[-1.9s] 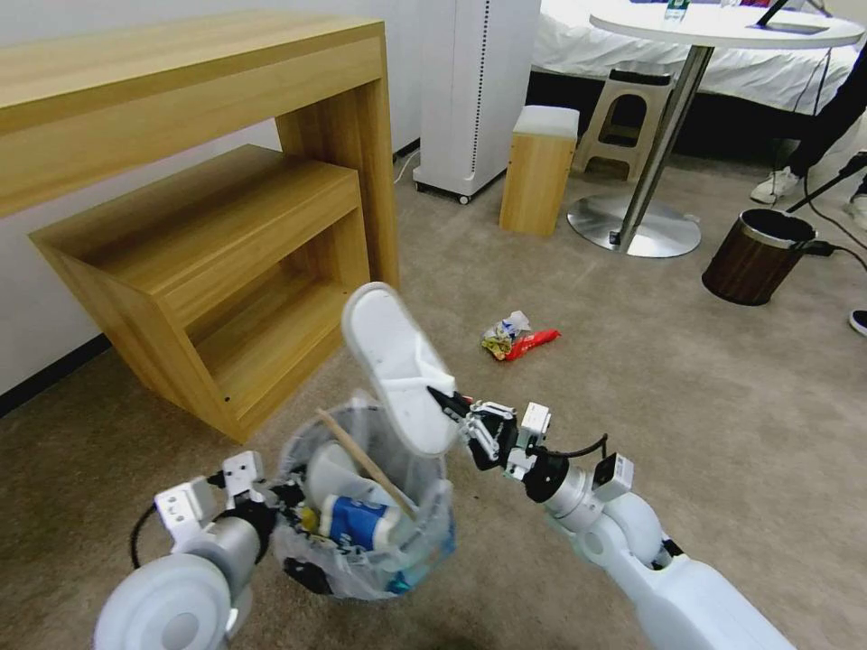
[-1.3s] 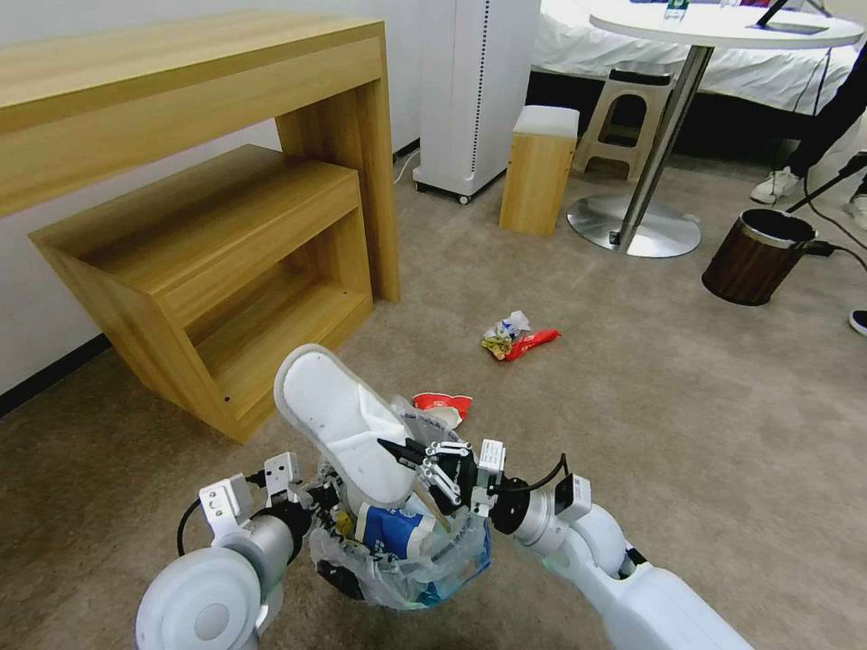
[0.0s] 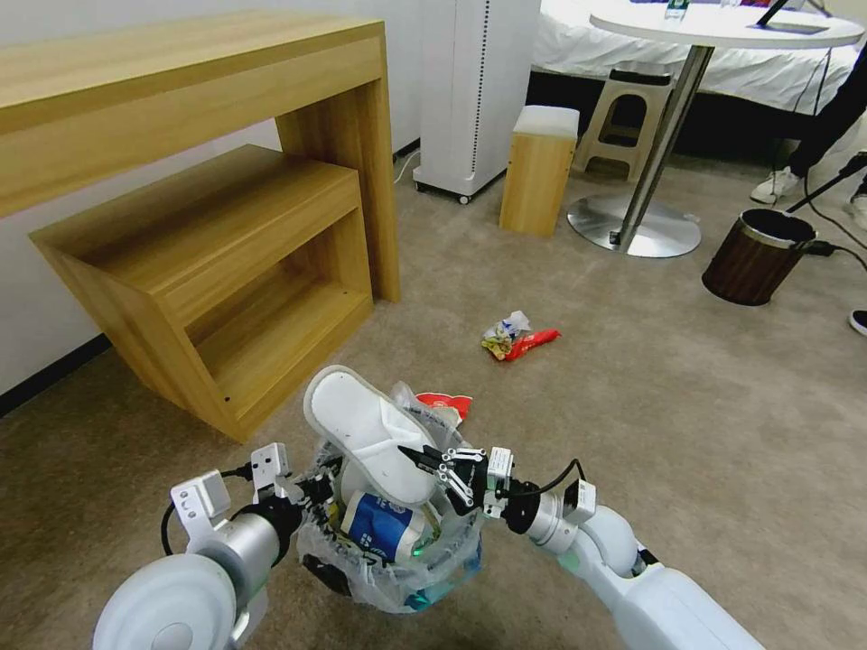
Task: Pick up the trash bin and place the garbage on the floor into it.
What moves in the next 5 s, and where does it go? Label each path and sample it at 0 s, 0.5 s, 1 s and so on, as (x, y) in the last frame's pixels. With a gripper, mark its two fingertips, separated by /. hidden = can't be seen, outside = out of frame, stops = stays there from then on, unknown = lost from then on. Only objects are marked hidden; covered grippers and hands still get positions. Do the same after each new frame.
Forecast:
trash bin with plastic liner: (390, 512) (395, 512) (392, 506) (381, 482) (383, 486) (371, 477) (344, 470) (322, 466) stops
white slipper: (373, 436) (364, 448) (364, 460) (355, 437) (359, 441) (343, 435) (313, 431) (289, 428) (291, 429) stops
crushed red paper cup: (442, 410) (442, 410) (442, 410) (442, 410) (442, 410) (442, 410) (442, 410) (442, 410) (442, 410) (442, 410) (442, 431)
robot's left gripper: (342, 465)/(342, 465) (343, 465)/(343, 465) (341, 462)/(342, 461) (336, 455)/(337, 455) (325, 450)/(325, 450) (310, 448)/(311, 448) (266, 443)/(266, 443) (257, 448)/(257, 448) (258, 446)/(259, 445) stops
robot's right gripper: (401, 450)/(401, 450) (396, 464)/(395, 464) (400, 458)/(396, 470) (411, 441)/(395, 493) (422, 432)/(401, 502) (435, 400)/(409, 468) (510, 336)/(463, 373) (625, 343)/(572, 355) (633, 364)/(580, 374) (626, 364)/(573, 374) (619, 363)/(567, 374)

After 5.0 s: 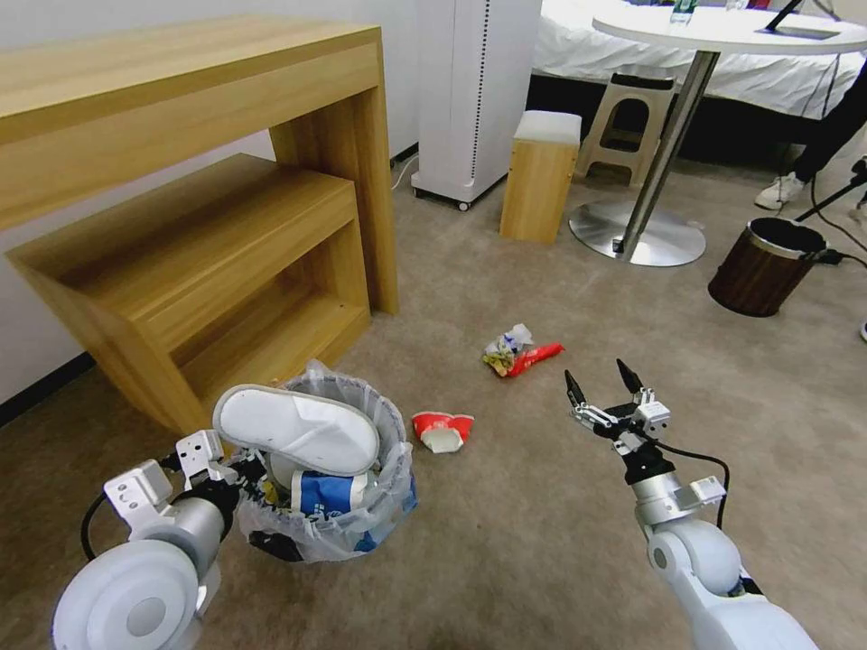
trash bin with plastic liner: (328, 466) (328, 468) (330, 470) (333, 472) (332, 473) (324, 474) (317, 475) (315, 475) (321, 476) (328, 479) (364, 501)
white slipper: (297, 431) (299, 433) (302, 433) (305, 434) (303, 435) (297, 436) (290, 437) (288, 437) (294, 439) (302, 441) (340, 459)
crushed red paper cup: (442, 431) (448, 488) (450, 501) (450, 501) (450, 501) (449, 500) (449, 500) (449, 498) (450, 466) (448, 393) (387, 435)
long red wrapper: (535, 358) (548, 400) (551, 409) stops
yellow snack wrapper: (499, 363) (510, 406) (512, 416) stops
robot's left gripper: (263, 445)/(264, 445) (267, 448)/(268, 447) (268, 448)/(269, 448) (274, 450)/(275, 449) (265, 449)/(265, 449) (243, 448)/(244, 448) (249, 450)/(250, 450) (252, 453)/(253, 452) (256, 452)/(257, 452) (268, 458)/(269, 458) (304, 471)/(305, 471)
robot's right gripper: (619, 363)/(567, 374) (615, 367)/(563, 377) (586, 396)/(538, 407) (520, 445)/(488, 478) (483, 480)/(463, 520) (460, 490)/(439, 529) (462, 494)/(444, 530) (457, 497)/(449, 511) (463, 484)/(463, 485) (461, 397)/(461, 398) (418, 446)/(418, 446)

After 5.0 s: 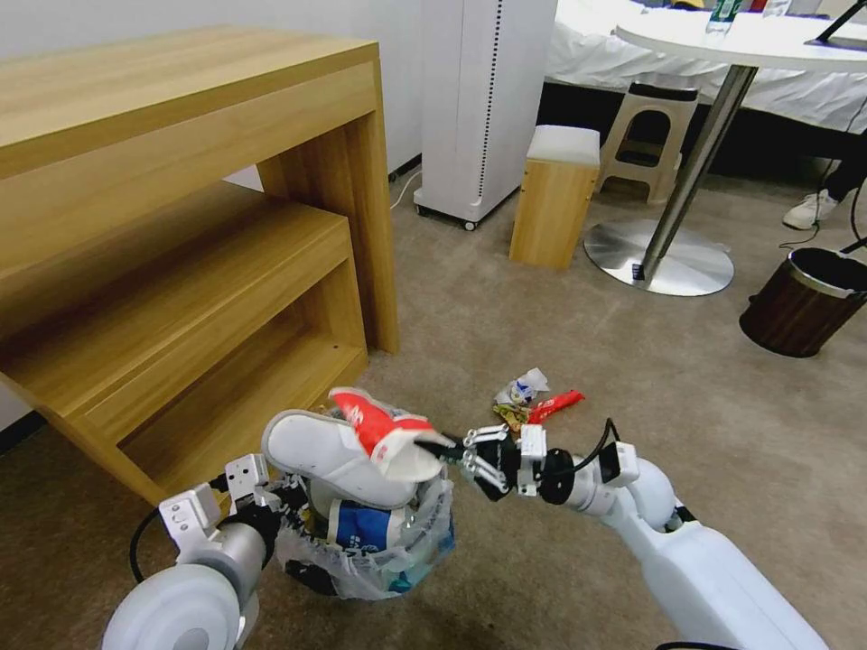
trash bin with plastic liner: (364, 501) (368, 502) (366, 502) (358, 496) (350, 490) (344, 486) stops
white slipper: (340, 459) (343, 456) (341, 456) (333, 452) (325, 447) (319, 444) stops
crushed red paper cup: (387, 435) (379, 470) (398, 506) (389, 501) (381, 495) (374, 491) stops
long red wrapper: (551, 409) (551, 409) (551, 409) (549, 408) (546, 407) (537, 405) (526, 404) (526, 427) (527, 476) (529, 501) (528, 497)
yellow snack wrapper: (512, 416) (512, 416) (512, 416) (509, 415) (507, 415) (498, 413) (486, 414) (485, 439) (485, 490) (486, 517) (485, 513)
robot's left gripper: (304, 471)/(305, 471) (307, 471)/(308, 471) (305, 470)/(305, 470) (290, 464)/(291, 463) (287, 458)/(287, 458) stops
robot's right gripper: (418, 446)/(418, 446) (409, 464)/(408, 478) (426, 433)/(419, 490) (542, 318)/(500, 361) (663, 327)/(606, 348) (648, 332)/(592, 353) (641, 334)/(586, 356) (633, 339)/(580, 362) (626, 350)/(573, 371) (621, 413)/(568, 417) (606, 473)/(558, 458)

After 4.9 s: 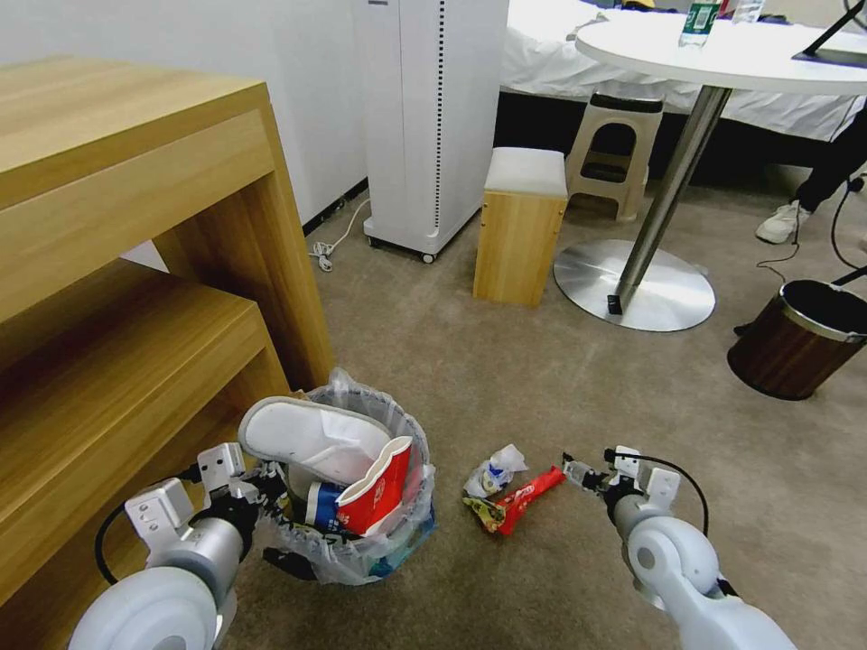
long red wrapper: (528, 497) (528, 497) (528, 497) (528, 499) (532, 499) (542, 494) (542, 493) (543, 493) (545, 491) (540, 444) (483, 371)
yellow snack wrapper: (485, 513) (485, 513) (485, 513) (485, 513) (491, 513) (503, 511) (503, 511) (503, 511) (509, 503) (514, 501) (526, 508)
robot's right gripper: (612, 470)/(564, 456) (568, 484)/(525, 466) (541, 507)/(500, 484) (549, 512)/(517, 492) (543, 495)/(534, 489) (546, 491)/(546, 491) (548, 487)/(531, 479) (551, 497)/(525, 483) (547, 490)/(542, 487) (552, 440)/(551, 440) (479, 365)/(479, 365)

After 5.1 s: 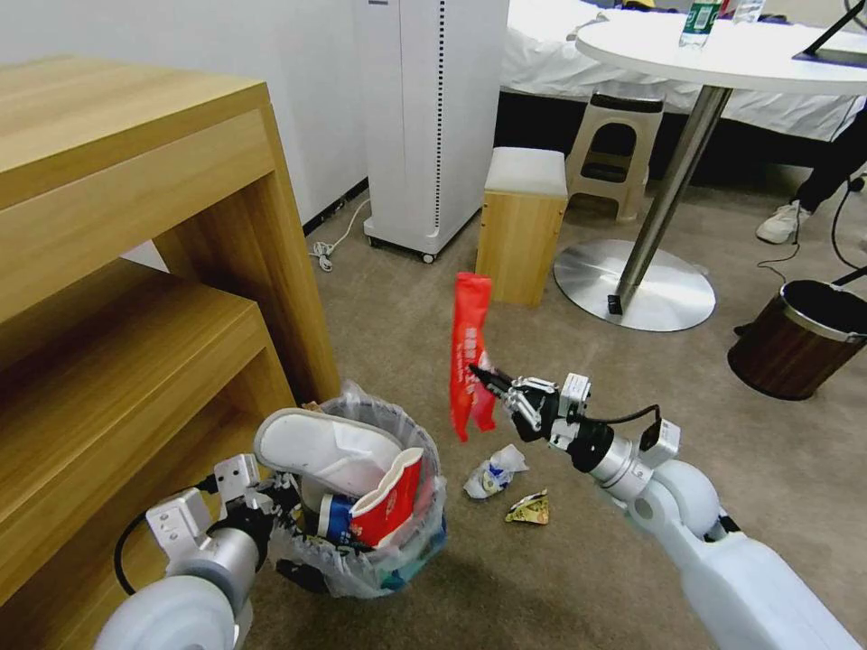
trash bin with plastic liner: (359, 496) (394, 530) (409, 542) (403, 535) (387, 521) (379, 517) (371, 513) stops
white slipper: (331, 454) (370, 478) (384, 490) (379, 485) (363, 472) (355, 469) stops
crushed red paper cup: (387, 500) (424, 535) (439, 552) (433, 547) (418, 529) (410, 524) (401, 520) stops
long red wrapper: (471, 356) (434, 409) (413, 452) (399, 477) (382, 479) (373, 475) (364, 472) stops
robot's left gripper: (296, 469)/(297, 469) (341, 495)/(342, 495) (347, 498)/(348, 498) (346, 495)/(347, 495) (315, 477)/(316, 477) (300, 473)/(301, 472) (306, 477)/(307, 477) stops
robot's right gripper: (469, 371)/(469, 371) (437, 422)/(437, 423) (419, 474)/(419, 475) (429, 483)/(433, 505) (476, 360)/(458, 406) (542, 398)/(510, 438) (572, 466)/(534, 489) (539, 485)/(525, 527) (542, 483)/(527, 522) (544, 500)/(536, 519) (551, 499)/(551, 500)

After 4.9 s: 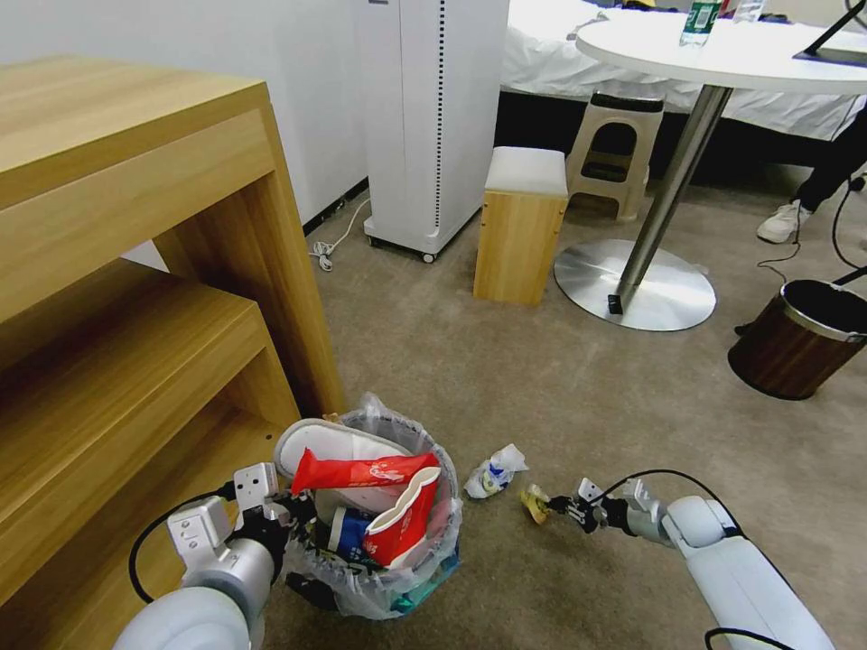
trash bin with plastic liner: (373, 512) (374, 514) (382, 523) (393, 537) (396, 539) (400, 539) (400, 539) (400, 541) (395, 539) (388, 532) (389, 533)
white slipper: (349, 466) (351, 468) (360, 477) (370, 488) (373, 490) (375, 489) (375, 488) (376, 492) (372, 490) (365, 484) (366, 484)
crushed red paper cup: (402, 519) (404, 521) (411, 532) (422, 547) (426, 551) (428, 550) (428, 550) (429, 552) (425, 550) (418, 540) (420, 541)
long red wrapper: (364, 471) (366, 473) (375, 481) (384, 496) (382, 504) (390, 501) (393, 500) (393, 503) (388, 502) (382, 494) (383, 494)
yellow snack wrapper: (536, 504) (521, 470) (455, 440) (411, 469) (396, 492) (423, 493) (452, 513) (489, 565) (518, 631) stops
robot's left gripper: (310, 478)/(311, 478) (310, 477)/(311, 477) (321, 494)/(323, 494) (333, 497)/(333, 497) (335, 497)/(336, 497) (336, 498)/(337, 498) (337, 498)/(338, 498) (336, 504)/(336, 503) (330, 497)/(331, 497) stops
robot's right gripper: (550, 502)/(550, 503) (535, 452)/(535, 452) (460, 447)/(460, 448) (415, 480)/(415, 480) (403, 502)/(403, 502) (416, 484)/(419, 509) (445, 455)/(458, 527) (454, 445)/(467, 524) (475, 433)/(478, 502) (560, 442)/(557, 494) (561, 417)/(539, 453)

